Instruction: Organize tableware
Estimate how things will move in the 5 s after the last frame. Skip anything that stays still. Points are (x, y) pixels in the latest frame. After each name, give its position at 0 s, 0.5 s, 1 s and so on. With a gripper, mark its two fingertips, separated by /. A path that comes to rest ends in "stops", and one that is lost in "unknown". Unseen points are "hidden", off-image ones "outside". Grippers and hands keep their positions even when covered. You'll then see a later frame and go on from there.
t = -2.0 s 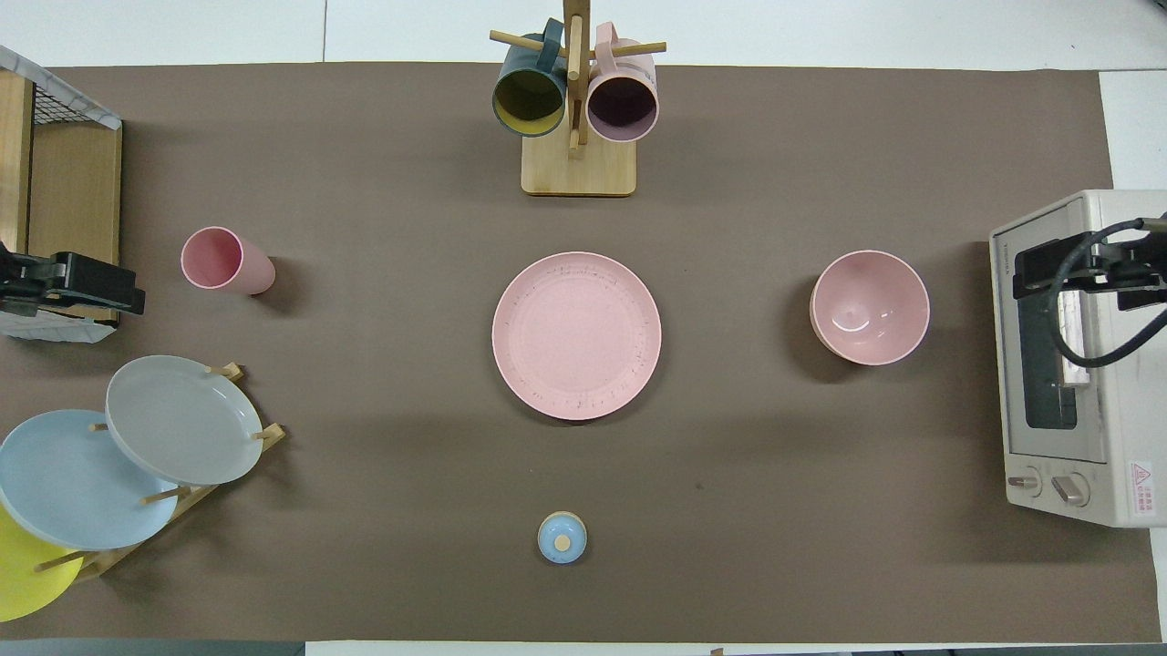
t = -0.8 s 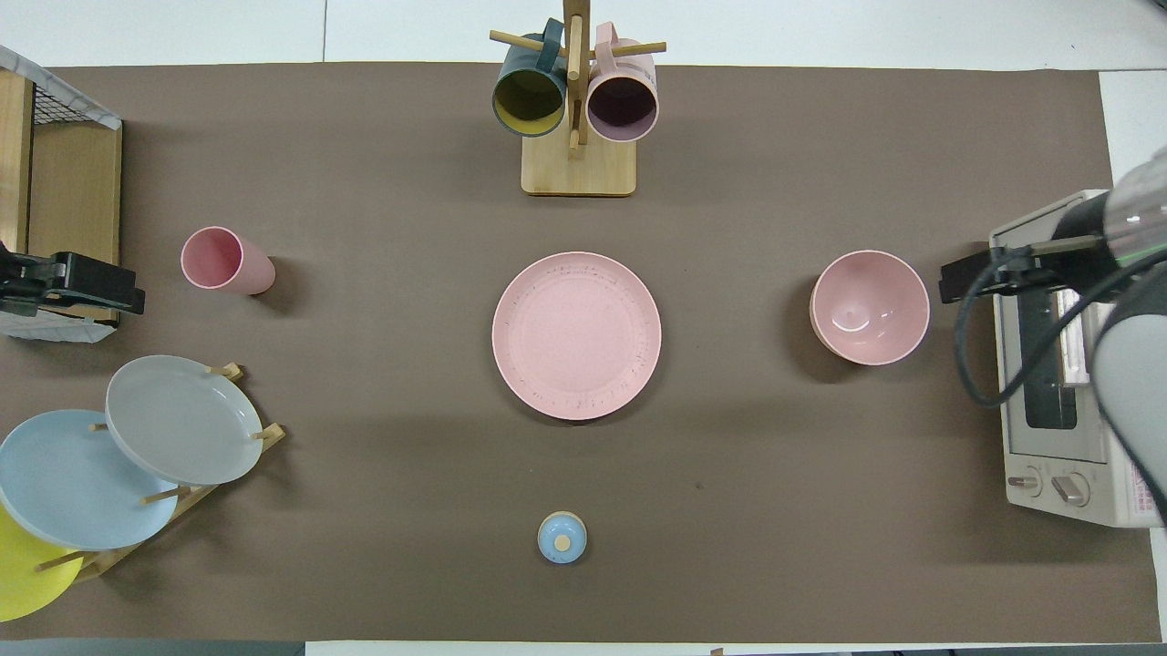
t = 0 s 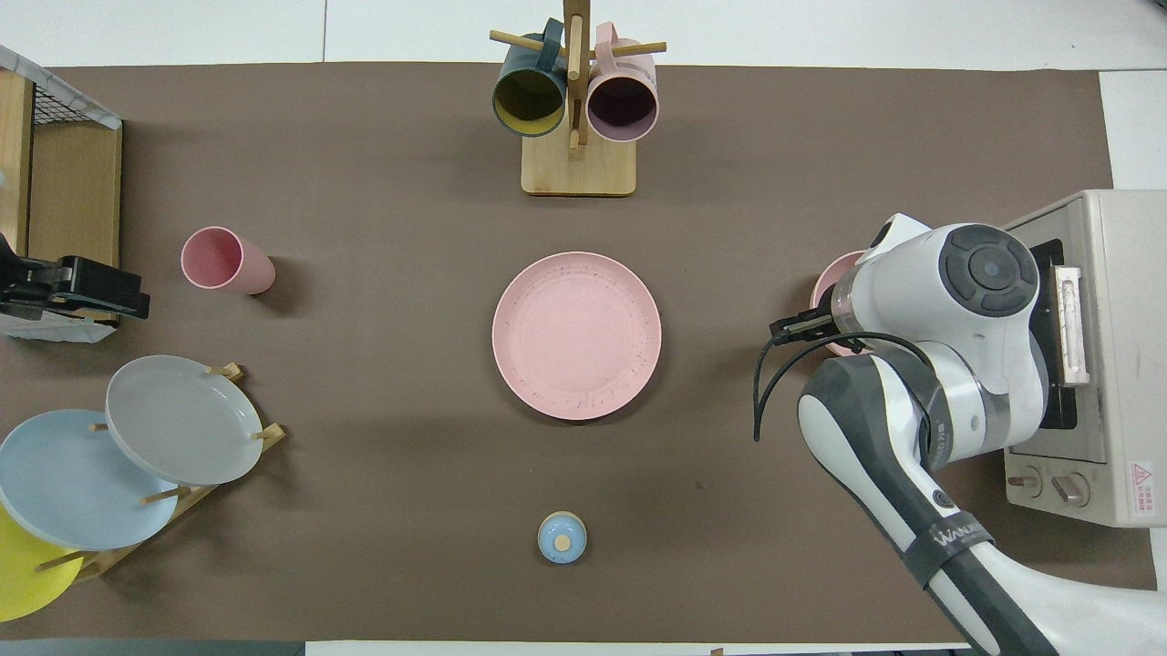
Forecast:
pink bowl: (870, 308) (870, 308) (870, 308) (870, 308) (760, 304) (613, 323) (568, 333) stops
pink cup: (226, 262) (226, 262) (226, 262) (226, 262) (226, 262) (226, 262) (226, 262) (226, 262) (226, 263) (226, 265) (256, 251)
robot's left gripper: (136, 305)/(34, 307) (134, 305)/(32, 307) (135, 305)/(34, 307) (138, 299)/(36, 301) (143, 287)/(44, 290) (242, 248)/(165, 250) (269, 260)/(198, 264) (276, 257)/(207, 262) (277, 260)/(228, 264) (250, 264)/(247, 264) (258, 237)/(254, 238)
robot's right gripper: (831, 321)/(782, 333) (826, 326)/(799, 336) (822, 330)/(809, 335) (818, 331)/(815, 332) (712, 309)/(710, 310) (514, 347)/(511, 347) (518, 335)/(515, 336) (518, 335)/(515, 335) (521, 340)/(508, 341) (576, 297)/(521, 297) (847, 238)/(749, 245)

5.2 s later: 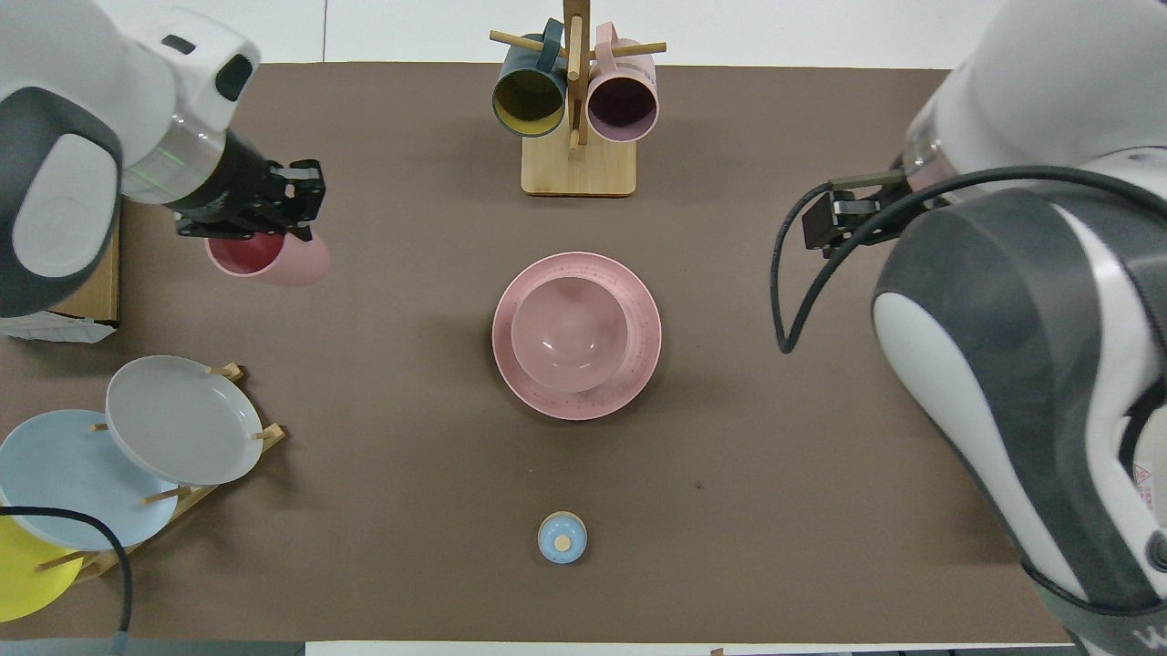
pink cup: (266, 246) (449, 271) (520, 290) hidden hidden hidden (567, 324) stops
robot's left gripper: (299, 229)/(294, 231) (538, 265)/(534, 267) (566, 279)/(562, 281) (583, 299)/(579, 300) (593, 311)/(589, 312) (602, 287)/(556, 303) (428, 209)/(345, 246) (161, 237)/(56, 258) (138, 318)/(34, 329) (160, 318)/(62, 330) (148, 302)/(47, 313)
robot's right gripper: (930, 238)/(827, 246) (1032, 287)/(931, 300) (1064, 295)/(966, 300) (1064, 297)/(972, 296) (1082, 310)/(987, 307) (1095, 301)/(998, 297) (1109, 292)/(1010, 288) stops

